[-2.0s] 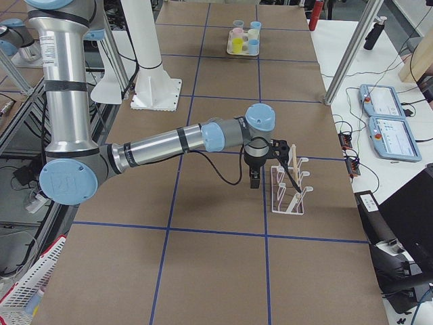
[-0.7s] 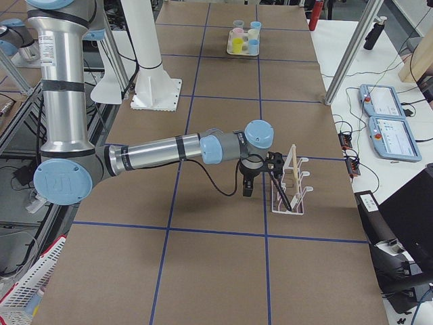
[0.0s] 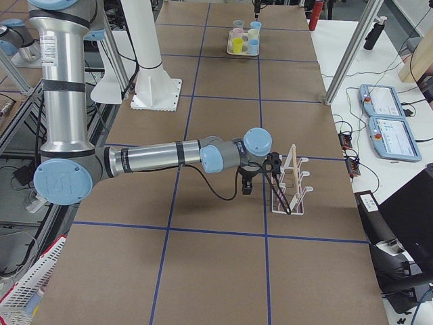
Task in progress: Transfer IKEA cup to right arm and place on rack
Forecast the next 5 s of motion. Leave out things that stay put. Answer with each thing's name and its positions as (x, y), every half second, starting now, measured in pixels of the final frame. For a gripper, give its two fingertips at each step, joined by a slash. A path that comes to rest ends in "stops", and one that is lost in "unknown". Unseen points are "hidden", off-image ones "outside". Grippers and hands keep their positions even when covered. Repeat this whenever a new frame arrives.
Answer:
light blue cup: (256, 28) (256, 28) (256, 28) (255, 28) (258, 23) (262, 15) (262, 13) (257, 21) (255, 27) (257, 29) (257, 30)
robot's left gripper: (253, 14)/(254, 19) (253, 18)/(253, 23) (252, 22)/(252, 26) (252, 25)/(252, 26) (255, 21)/(255, 21) (259, 12)/(259, 12) (262, 5)/(262, 5) (254, 13)/(254, 13) (247, 26)/(247, 26) (250, 28)/(250, 28) (251, 30)/(252, 30)
robot's right gripper: (244, 169)/(245, 190) (244, 171)/(245, 191) (243, 170)/(245, 191) (243, 169)/(245, 190) (245, 152)/(247, 171) (249, 130)/(252, 149) (253, 109)/(255, 126) (251, 82)/(251, 98) (244, 55)/(241, 73) (237, 42)/(235, 60) (236, 36)/(234, 55)

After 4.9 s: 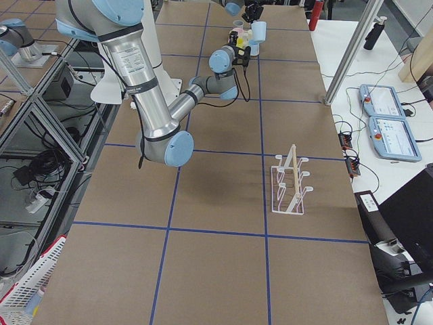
light blue cup: (259, 31) (252, 26) (244, 21) (241, 19) (239, 18) (237, 18) (237, 18) (236, 19) (239, 24) (242, 31) (249, 47)
robot's left gripper: (252, 31)/(252, 30) (243, 27)/(243, 27) (234, 22)/(235, 22) (233, 19)/(233, 18) (230, 18)/(231, 18) (229, 19)/(230, 19) (229, 19)/(229, 19) (228, 20)/(229, 20) (228, 20)/(229, 20) (223, 19)/(238, 16) (232, 24)/(246, 16)
robot's right gripper: (236, 38)/(233, 56) (236, 30)/(234, 49) (230, 24)/(228, 41) (234, 19)/(232, 36) (237, 18)/(235, 35) (238, 16)/(236, 33) (238, 16)/(237, 33) (238, 16)/(237, 32) (238, 18)/(237, 30) (239, 19)/(238, 31) (249, 41)/(250, 54)

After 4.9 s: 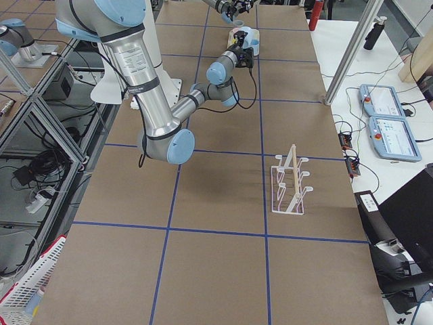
light blue cup: (245, 37) (264, 83) (280, 111) (279, 132) (274, 149) (274, 150) (274, 151) (274, 152) (276, 155) (278, 157) (278, 161)
robot's left gripper: (230, 21)/(245, 13) (240, 36)/(251, 28) (251, 34)/(258, 28) (251, 33)/(257, 30) stops
robot's right gripper: (246, 32)/(246, 46) (266, 67)/(267, 81) (282, 103)/(285, 117) (282, 123)/(288, 136) (276, 138)/(283, 150) (272, 140)/(279, 151) (274, 140)/(281, 151) (275, 142)/(282, 154) (278, 143)/(285, 154) (279, 146)/(286, 157) (278, 149)/(285, 160)

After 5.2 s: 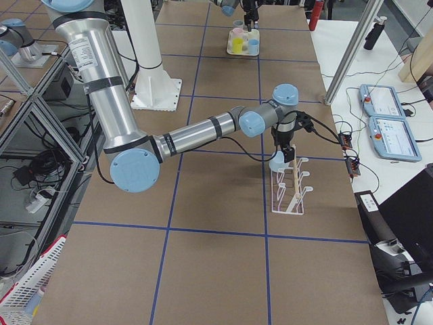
grey cup: (238, 26) (238, 26) (238, 26) (238, 26) (238, 26) (238, 26) (238, 26) (240, 23) (242, 19) (247, 17) (254, 17)
robot's left gripper: (248, 33)/(254, 30) (244, 30)/(247, 30) (242, 23)/(244, 24) (244, 14)/(245, 18) (238, 14)/(238, 19) (236, 18)/(236, 23) (235, 22)/(235, 25) (235, 24)/(235, 25) (236, 19)/(236, 19) (246, 8)/(246, 8) (255, 7)/(256, 7)
robot's right gripper: (277, 146)/(286, 161) (277, 142)/(286, 158) (276, 136)/(285, 151) (274, 135)/(283, 151) (273, 134)/(281, 150) (271, 133)/(280, 149) (270, 134)/(279, 150) (270, 135)/(278, 151) (270, 134)/(278, 150) (268, 128)/(275, 144) (261, 112)/(264, 129)

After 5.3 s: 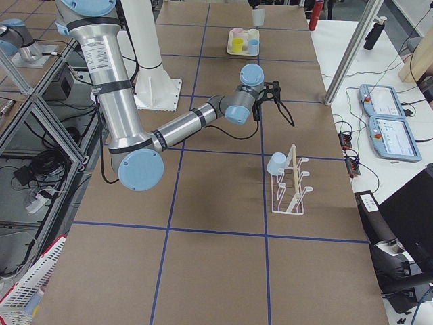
grey cup: (258, 18) (242, 29) (236, 28) (237, 20) (237, 14) (234, 12) (232, 11) (231, 12) (232, 12) (233, 12) (247, 42)
robot's left gripper: (253, 16)/(253, 16) (236, 31)/(236, 31) (228, 31)/(228, 30) (229, 21)/(229, 21) (227, 17)/(228, 17) (225, 14)/(225, 14) (222, 15)/(223, 15) (222, 15)/(222, 15) (221, 15)/(222, 15) (215, 13)/(231, 9) (221, 19)/(236, 11)
robot's right gripper: (255, 99)/(257, 117) (247, 77)/(247, 96) (246, 51)/(245, 72) (240, 30)/(239, 50) (235, 13)/(234, 33) (233, 9)/(231, 29) (233, 7)/(231, 27) (232, 7)/(230, 26) (231, 8)/(230, 23) (232, 8)/(231, 23) (250, 23)/(250, 39)

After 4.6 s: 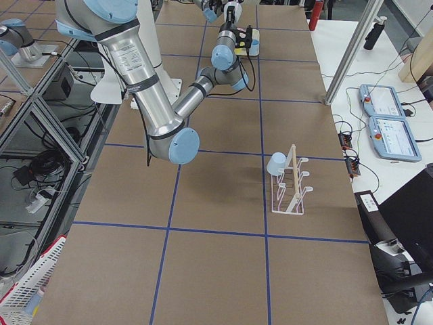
grey cup: (233, 12) (251, 51) (269, 90) (282, 126) (276, 153) (276, 166) (281, 169) (282, 170) (282, 171) (281, 172) (279, 175)
robot's left gripper: (216, 13)/(233, 8) (223, 22)/(237, 13) (240, 27)/(250, 19) (255, 17)/(261, 11) (259, 9)/(262, 10) (256, 7)/(258, 11) stops
robot's right gripper: (234, 9)/(233, 24) (254, 31)/(254, 47) (266, 81)/(268, 96) (276, 118)/(282, 133) (275, 150)/(282, 165) (272, 157)/(278, 171) (278, 159)/(285, 173) (284, 159)/(291, 173) (282, 161)/(289, 174) (281, 162)/(287, 175) (278, 162)/(285, 176)

